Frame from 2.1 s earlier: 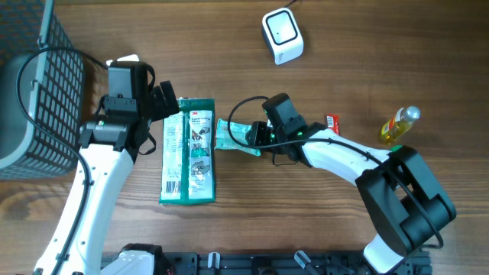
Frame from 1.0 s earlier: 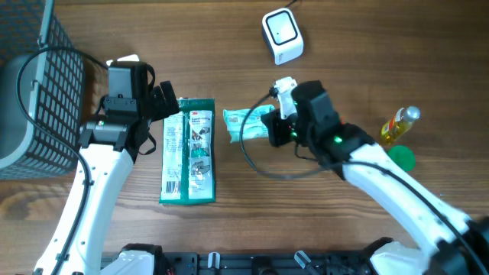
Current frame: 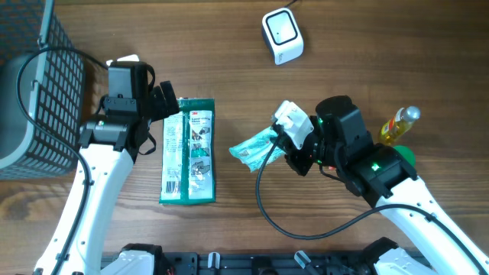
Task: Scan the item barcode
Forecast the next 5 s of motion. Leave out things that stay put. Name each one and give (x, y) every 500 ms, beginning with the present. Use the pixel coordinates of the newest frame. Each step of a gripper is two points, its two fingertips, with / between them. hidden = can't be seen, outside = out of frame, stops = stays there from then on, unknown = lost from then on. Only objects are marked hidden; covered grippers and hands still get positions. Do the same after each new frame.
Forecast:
small light-teal wipes packet: (257, 148) (283, 95) (292, 44) hidden hidden hidden hidden hidden (307, 133) (312, 139) (317, 145)
robot's right gripper: (273, 139)/(274, 138) (301, 92)/(302, 91) (309, 31)/(310, 29) outside (305, 7)/(306, 6) (296, 21)/(297, 20) (277, 35)/(278, 34) (281, 38)/(281, 37) (305, 119)/(305, 119) (303, 128)/(328, 109) (258, 116)/(289, 118)

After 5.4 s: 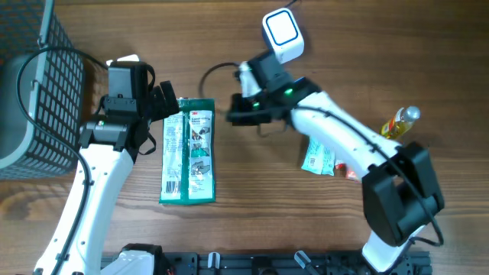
green 3M gloves package: (188, 151) (188, 151) (188, 151) (188, 151) (188, 151) (188, 151) (215, 145) (244, 138) (248, 137) stops
robot's right gripper: (226, 117)/(226, 117) (185, 131)/(185, 131) (191, 141)/(191, 140) (191, 134)/(192, 134) (198, 139)/(198, 139) (201, 145)/(201, 145) (203, 148)/(203, 148) (263, 131)/(264, 131) (257, 128)/(275, 126) (259, 131)/(280, 127) (259, 132)/(281, 128)

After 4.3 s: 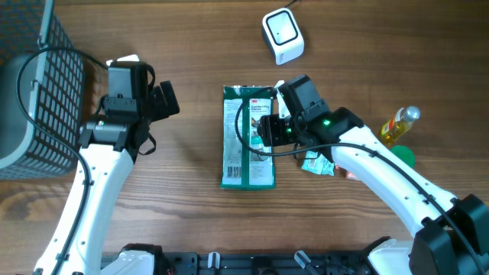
robot's left gripper: (126, 103)/(166, 93) (126, 103)/(166, 93) (126, 103)/(166, 93) (126, 103)/(166, 93) (126, 101)/(166, 91) (160, 100)/(192, 93) (208, 109)/(208, 109) (228, 122)/(229, 122) (229, 126)/(229, 126) (233, 129)/(233, 129) (233, 129)/(233, 129)
robot's right gripper: (259, 130)/(279, 127) (259, 132)/(281, 128) (259, 132)/(281, 128) (259, 132)/(281, 128) (264, 136)/(288, 131) (265, 148)/(289, 144) (268, 140)/(289, 138) (267, 149)/(285, 149) (263, 144)/(280, 145) (254, 151)/(266, 153) (243, 147)/(249, 149)

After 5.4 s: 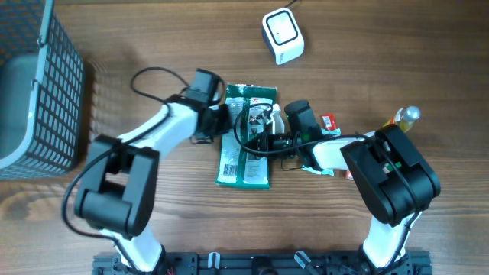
green 3M gloves package: (247, 136) (247, 136) (247, 136) (247, 136) (247, 136) (283, 76) (302, 28) (291, 11) (275, 16) (265, 44) (264, 97)
robot's left gripper: (223, 128)/(226, 127) (174, 123)/(205, 109) stops
robot's right gripper: (245, 149)/(245, 149) (245, 149)/(245, 149) (245, 148)/(245, 149) (245, 149)/(245, 149) (245, 149)/(245, 149) (277, 117)/(278, 117) (303, 15)/(304, 14) outside (274, 9)/(274, 8) (260, 30)/(260, 30) (272, 60)/(272, 60)

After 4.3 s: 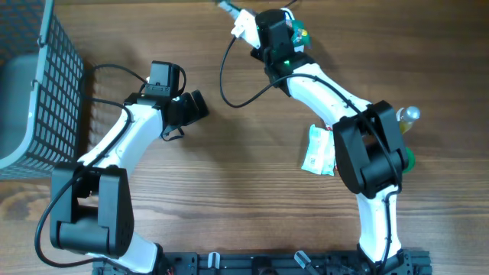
green 3M gloves package: (265, 23) (264, 76) (263, 129) (263, 171) stops
robot's right gripper: (264, 29)/(265, 28) (263, 36)/(264, 35) (276, 132)/(279, 128) (269, 129)/(299, 111) (267, 116)/(298, 101) (267, 116)/(298, 101) (267, 116)/(298, 101) (269, 104)/(303, 88) (371, 98)/(440, 75) (417, 151)/(487, 147) (360, 135)/(404, 131)

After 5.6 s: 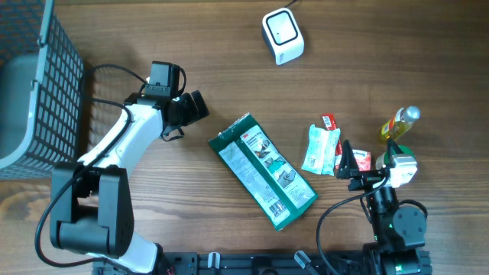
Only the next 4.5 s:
robot's left gripper: (173, 123)/(203, 109) (173, 123)/(203, 109) (168, 122)/(200, 109) (155, 81)/(191, 70) (66, 171)/(117, 157) (81, 159)/(128, 151) (101, 139)/(141, 132) (114, 145)/(151, 137) (122, 147)/(163, 145) (122, 147)/(163, 145)

